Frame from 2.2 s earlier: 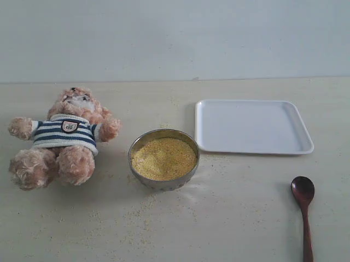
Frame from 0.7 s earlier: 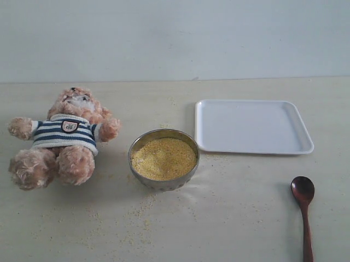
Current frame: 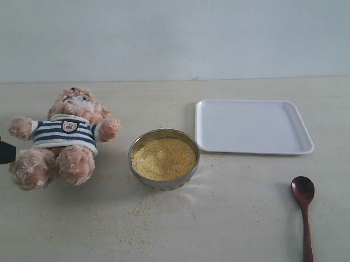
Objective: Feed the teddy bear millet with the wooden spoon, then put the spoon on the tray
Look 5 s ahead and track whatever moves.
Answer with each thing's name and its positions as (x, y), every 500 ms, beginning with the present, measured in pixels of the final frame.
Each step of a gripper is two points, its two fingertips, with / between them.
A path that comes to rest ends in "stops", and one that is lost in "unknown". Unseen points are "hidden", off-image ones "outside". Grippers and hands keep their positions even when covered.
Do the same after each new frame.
teddy bear in striped sweater: (64, 138) (64, 138) (52, 129) (40, 120) (31, 126) (35, 181) (38, 192) (40, 192) (40, 183) stops
robot's left gripper: outside/(20, 153) (23, 143)/(61, 134) (46, 145)/(75, 133) (60, 142)/(70, 136) (10, 133)/(18, 126) (13, 184)/(22, 178) (16, 198)/(25, 190) (23, 204)/(32, 194) (27, 195)/(34, 183) stops

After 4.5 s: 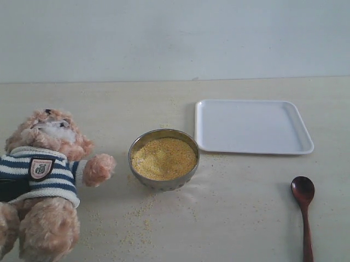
dark wooden spoon: (305, 216) (305, 216) (305, 216) (305, 216) (305, 216) (305, 216) (305, 216) (305, 216) (305, 216) (305, 216) (289, 200)
robot's right gripper: outside outside outside outside (301, 201)/(341, 194) (284, 212)/(321, 216) (278, 221)/(313, 223) (287, 234)/(326, 232) (293, 245)/(332, 246) (284, 247)/(324, 248) (284, 250)/(322, 251)

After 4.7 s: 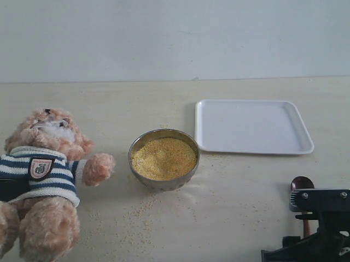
dark wooden spoon: (305, 216) (279, 189) (253, 162) (239, 146) (233, 139) (228, 131) (222, 132) (217, 132) hidden hidden hidden
robot's right gripper: (283, 251)/(322, 251) (287, 254)/(313, 255) (287, 238)/(299, 235) (271, 151)/(281, 142) (259, 151)/(270, 146) (232, 158)/(241, 152) (256, 155)/(265, 148) (251, 160)/(255, 149) (230, 154)/(231, 142) (226, 155)/(226, 143) (224, 146)/(224, 135)

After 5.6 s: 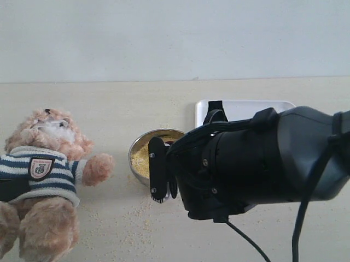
dark wooden spoon: (199, 161) hidden hidden hidden hidden (182, 170) (178, 170) (172, 175) (169, 177) (177, 168) (178, 161)
robot's right gripper: (222, 161)/(222, 151) (207, 165)/(209, 154) (214, 165)/(216, 154) (206, 177)/(208, 166) (192, 191)/(196, 180) (203, 182)/(207, 172) (201, 185)/(207, 175) (193, 188)/(201, 179) (189, 195)/(197, 188) (196, 183)/(204, 177) (196, 181)/(203, 175)

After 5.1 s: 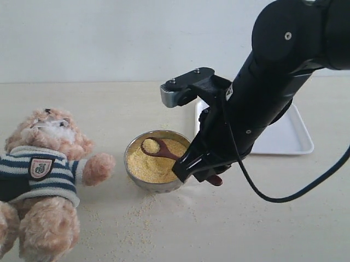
dark wooden spoon: (178, 159) (183, 166) (183, 169) (177, 176) (180, 175) (168, 159) (139, 139) (103, 133) (84, 132) (83, 132) (82, 135)
robot's right gripper: (194, 178)/(202, 172) (203, 186)/(210, 179) (203, 186)/(211, 179) (197, 197)/(205, 189) (200, 199)/(208, 192) (194, 184)/(202, 176) (160, 147)/(169, 138) (122, 149)/(131, 140) (112, 149)/(120, 139) (105, 143)/(112, 134) (114, 143)/(119, 132)

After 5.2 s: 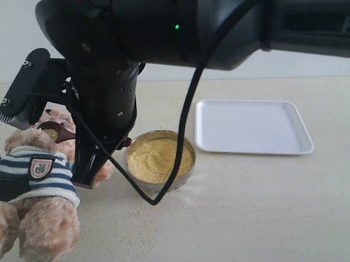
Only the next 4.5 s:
dark wooden spoon: (81, 137) hidden hidden hidden hidden hidden (199, 141) (191, 146) (181, 151) (174, 159)
robot's right gripper: (108, 146)/(112, 134) (107, 145)/(110, 133) (105, 146)/(107, 133) (110, 135)/(109, 122) (107, 120)/(105, 107) (107, 126)/(108, 112) (223, 149)/(226, 137) (214, 148)/(214, 137) (209, 154)/(208, 143) (199, 163)/(199, 152)

